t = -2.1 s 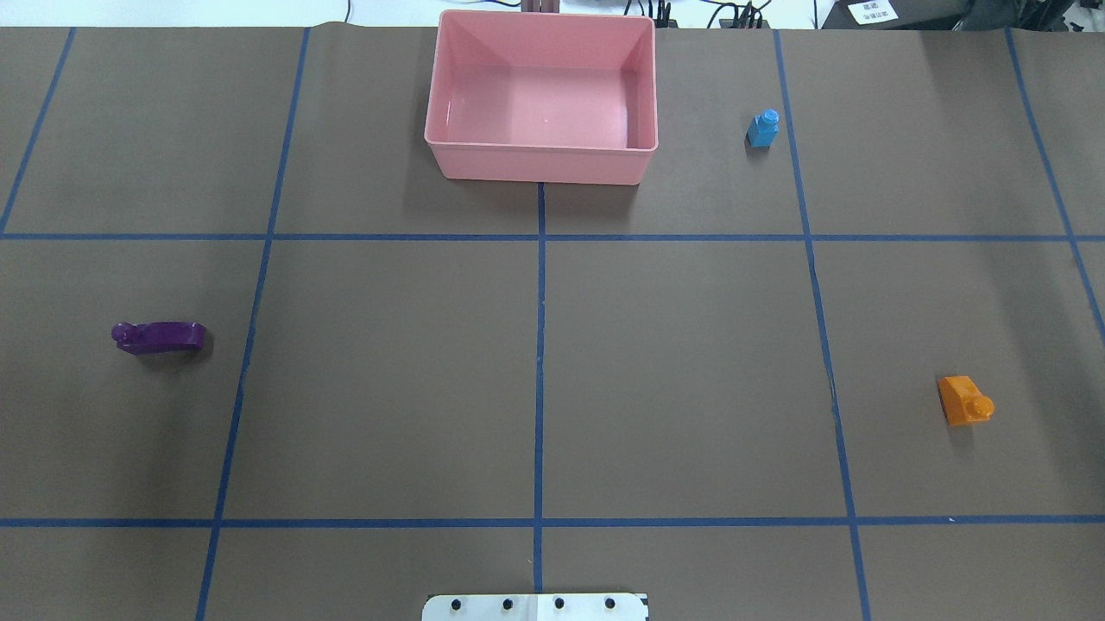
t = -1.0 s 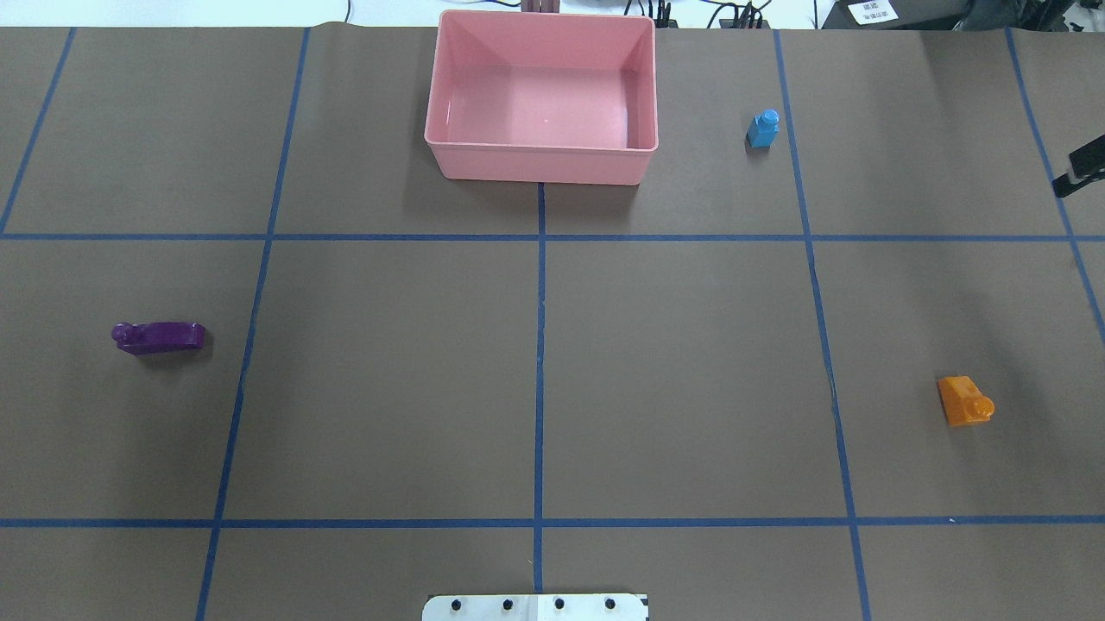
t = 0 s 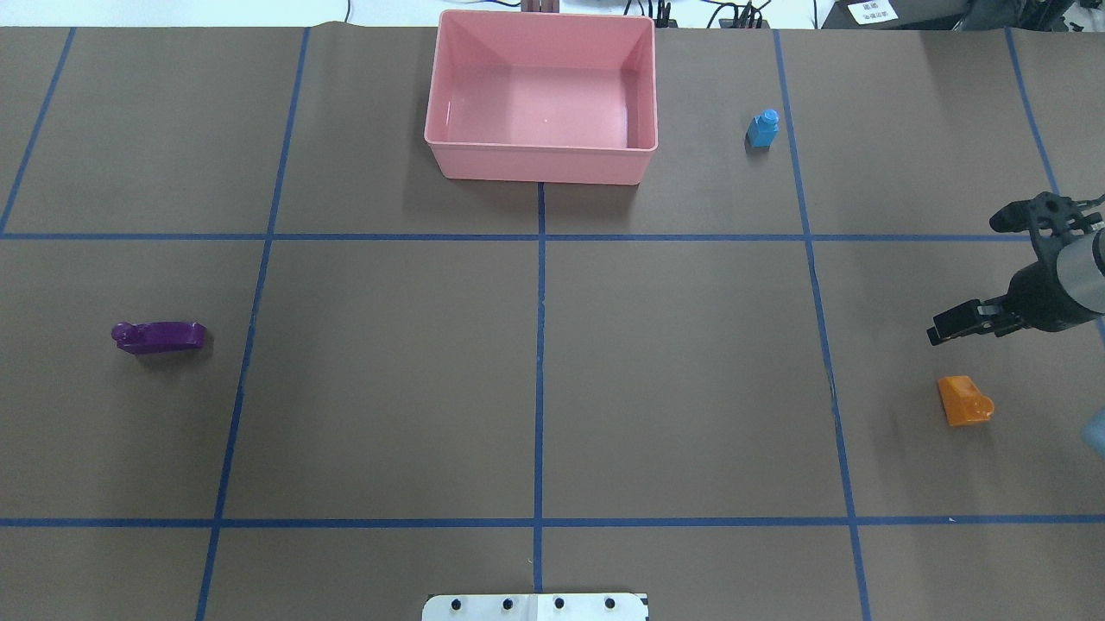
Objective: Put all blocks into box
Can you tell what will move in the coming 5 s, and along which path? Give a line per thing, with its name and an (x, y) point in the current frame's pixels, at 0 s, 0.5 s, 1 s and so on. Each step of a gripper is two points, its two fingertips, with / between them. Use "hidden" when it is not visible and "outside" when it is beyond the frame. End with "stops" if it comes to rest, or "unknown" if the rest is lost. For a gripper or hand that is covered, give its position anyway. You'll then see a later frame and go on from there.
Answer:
orange block: (965, 400) (965, 400) (965, 400) (957, 377) (939, 331) (922, 284) (865, 227) (791, 165) (711, 116) (644, 69) (613, 28)
robot's left gripper: outside outside outside outside outside (14, 221)/(74, 243) (44, 244)/(89, 288) (93, 276)/(123, 328) (118, 288)/(146, 341) (125, 290)/(152, 342) (130, 296)/(157, 347)
robot's right gripper: (931, 337)/(991, 330) (936, 393)/(996, 382) (938, 408)/(991, 398) (948, 411)/(970, 406) (955, 386)/(978, 383) (917, 304)/(942, 304) (854, 236)/(881, 238) (770, 168)/(798, 174) (686, 121)/(712, 129) (621, 67)/(646, 76) (599, 29)/(624, 38)

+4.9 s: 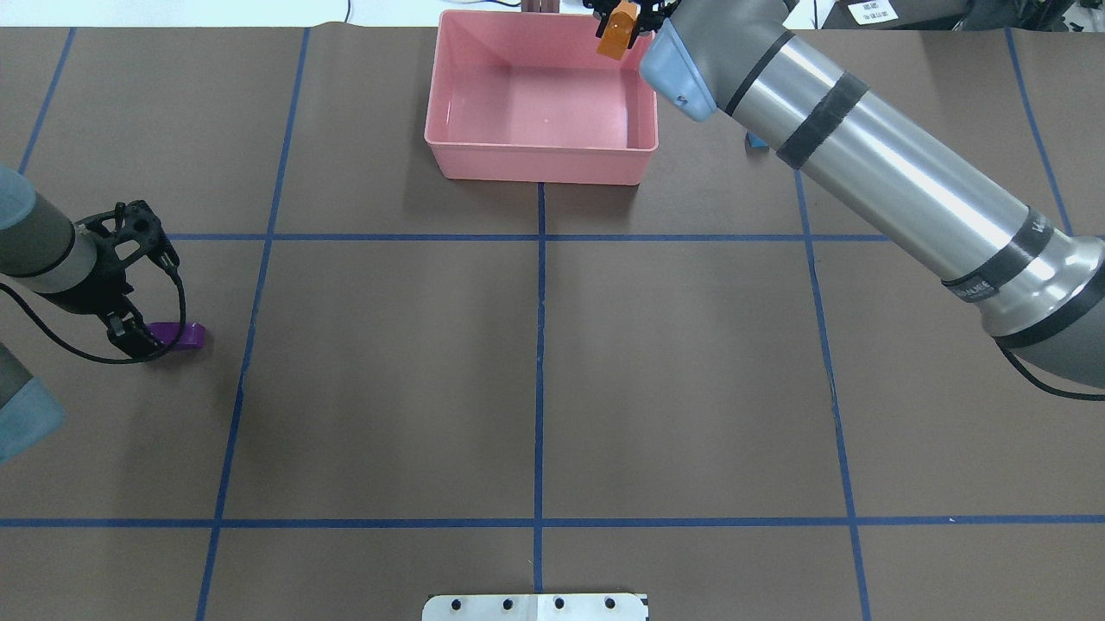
orange block: (616, 29) (604, 30) (594, 54) (589, 85) (596, 126) stops
purple block: (159, 336) (159, 336) (159, 336) (159, 336) (159, 335) (162, 333) (176, 331) (211, 297) (276, 202) (348, 98) (394, 74)
robot's left gripper: (129, 295)/(156, 346) (136, 298)/(163, 349) (143, 300)/(169, 351) (144, 304)/(170, 354) (140, 310)/(166, 359) (151, 329)/(161, 349) (167, 331)/(178, 349) (201, 296)/(217, 314) (262, 210)/(282, 223) (339, 101)/(363, 110) (413, 32)/(436, 36)
robot's right gripper: (603, 34)/(627, 43) (591, 32)/(615, 40) (581, 59)/(603, 65) (565, 56)/(603, 66) (550, 13)/(613, 35) outside/(639, 7) outside (722, 20)/(791, 24) (739, 57)/(803, 53) (743, 92)/(802, 86) (741, 117)/(799, 109)

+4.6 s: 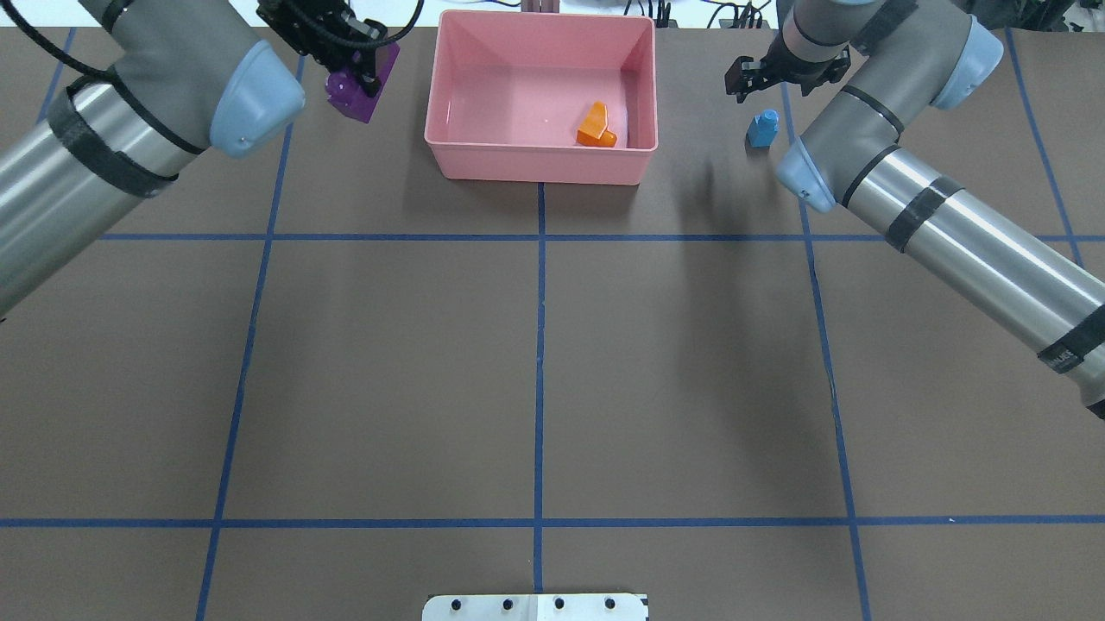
purple block: (363, 78) (401, 73) (440, 67) (479, 62) (493, 66) (506, 77) (521, 108) (527, 121) stops
small blue block: (763, 129) (763, 129) (763, 129) (763, 129) (772, 121) (779, 98) (779, 37) (739, 13) (672, 15) (629, 35) (590, 56)
robot's left gripper: (352, 83)/(376, 92) (422, 25)/(445, 29) (460, 40)/(482, 43) (473, 58)/(495, 63) (478, 62)/(500, 67) (504, 69)/(527, 71) (512, 80)/(542, 82) (497, 62)/(559, 62) (444, 35)/(510, 41) (310, 81)/(375, 95) (136, 171)/(204, 195)
robot's right gripper: (742, 98)/(801, 91) (741, 120)/(799, 112) (747, 127)/(804, 119) (745, 131)/(798, 124) (747, 132)/(778, 128) (774, 102)/(796, 99) (782, 38)/(805, 37) outside (658, 11)/(682, 11) (614, 36)/(637, 34) (579, 55)/(601, 54)

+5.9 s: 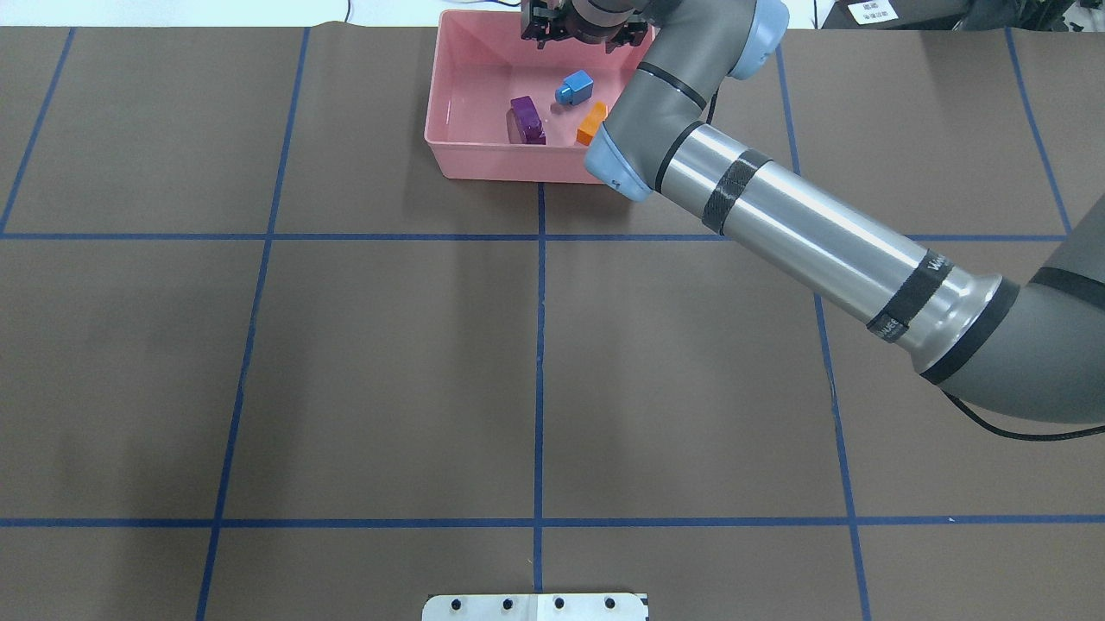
robot's right gripper: (545, 43)/(606, 46) (551, 34)/(620, 41) (670, 77)/(743, 73) (856, 154)/(930, 138) (929, 211)/(1001, 193) (958, 232)/(1030, 213) (980, 251)/(1052, 233) (992, 262)/(1065, 242) (1016, 272)/(1087, 250) outside outside

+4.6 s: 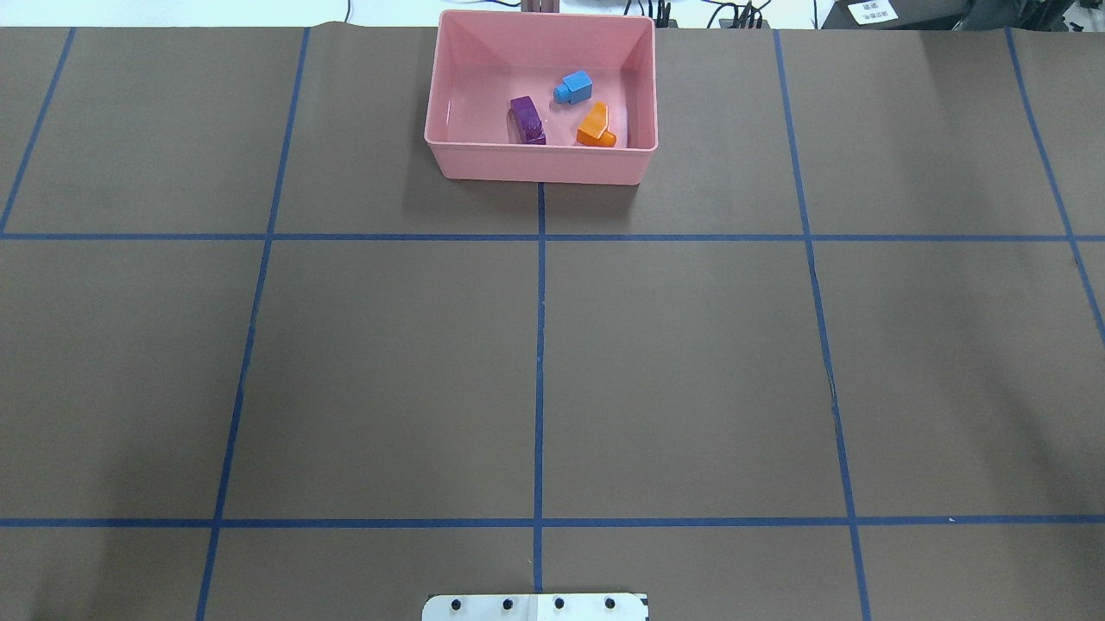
long blue block: hidden hidden hidden hidden (375, 260) (393, 244) (414, 224) (438, 201) (507, 108) (546, 28) (536, 6)
robot's left gripper: outside outside (151, 532)/(171, 529) (284, 350)/(305, 343) (351, 255)/(371, 246) (382, 221)/(403, 211) (390, 214)/(410, 205) (406, 198)/(427, 188) (485, 103)/(505, 86) (522, 20)/outside (508, 5)/outside

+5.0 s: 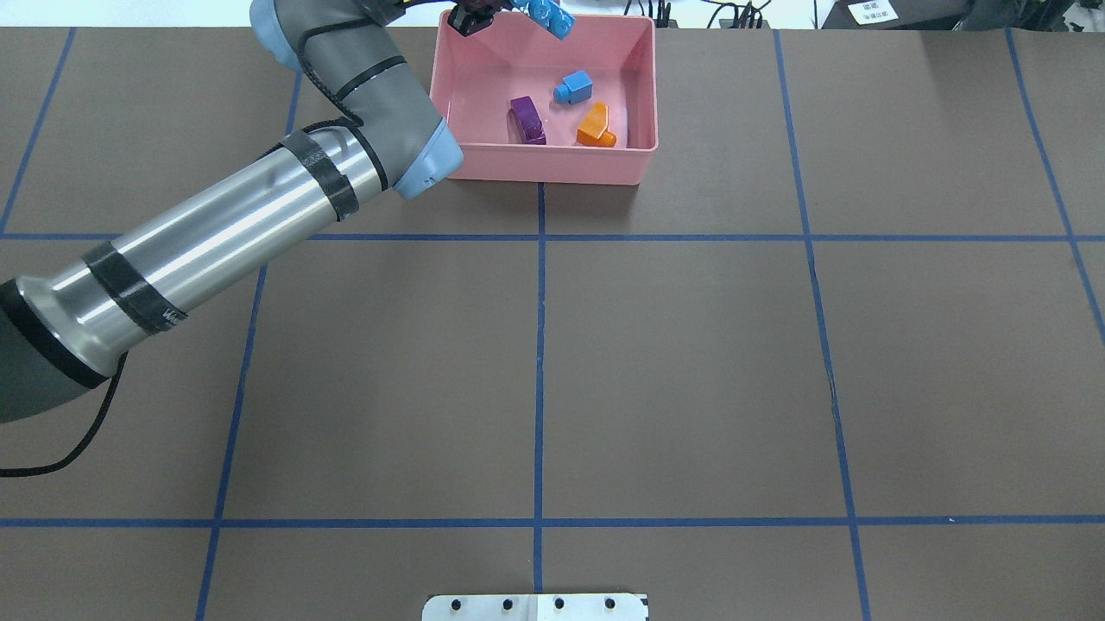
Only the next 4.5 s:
long blue block: (535, 5) (531, 28) (544, 56) (546, 92) stops
robot's left gripper: (507, 5)/outside (506, 30)/(519, 10) (515, 49)/(529, 29) (518, 56)/(535, 31) (516, 61)/(536, 30) (504, 73)/(541, 19) (498, 69)/(536, 14) (394, 22)/outside (205, 29)/(267, 7) (128, 60)/(194, 46)

